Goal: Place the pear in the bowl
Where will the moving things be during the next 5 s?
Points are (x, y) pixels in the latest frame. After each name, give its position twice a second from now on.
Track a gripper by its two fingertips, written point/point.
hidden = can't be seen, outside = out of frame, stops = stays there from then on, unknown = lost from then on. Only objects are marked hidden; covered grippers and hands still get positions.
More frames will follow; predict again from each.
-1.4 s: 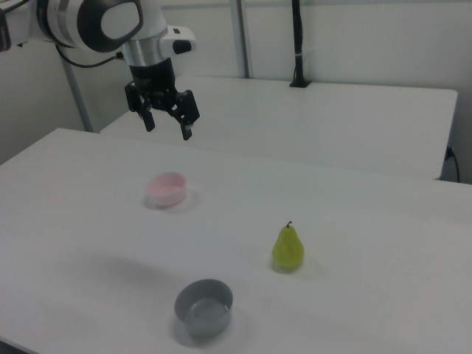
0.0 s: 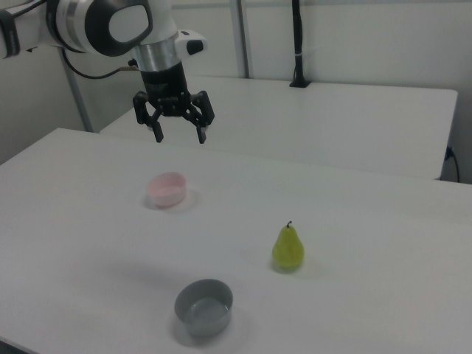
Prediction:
green pear: (288, 249) (288, 249) (288, 249) (288, 249) (288, 249) (287, 248) (268, 229) (248, 209) (229, 190) (193, 165) (175, 156)
gripper: (202, 141)/(163, 141) (230, 152)/(189, 155) (270, 178)/(230, 181) (291, 214)/(252, 212) (301, 238)/(265, 230) (304, 252)/(270, 244) (299, 252)/(276, 246) (282, 229)/(257, 223) (243, 195)/(218, 191) (202, 167)/(178, 163) (175, 151)/(152, 148)

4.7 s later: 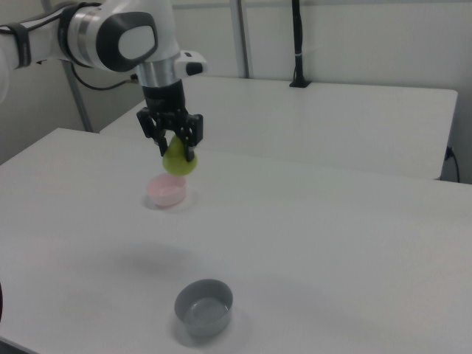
green pear: (179, 156) (172, 157) (165, 158) (160, 162) (159, 171) (159, 178) (161, 182) stops
gripper: (190, 159)/(167, 155) (172, 147)/(151, 145) (170, 153)/(151, 152) (169, 164)/(150, 163) (167, 171)/(148, 170) (168, 183)/(150, 182) (171, 182)/(150, 180) (177, 176)/(150, 174) (180, 162)/(152, 159) (176, 155)/(146, 150) (168, 146)/(136, 138)

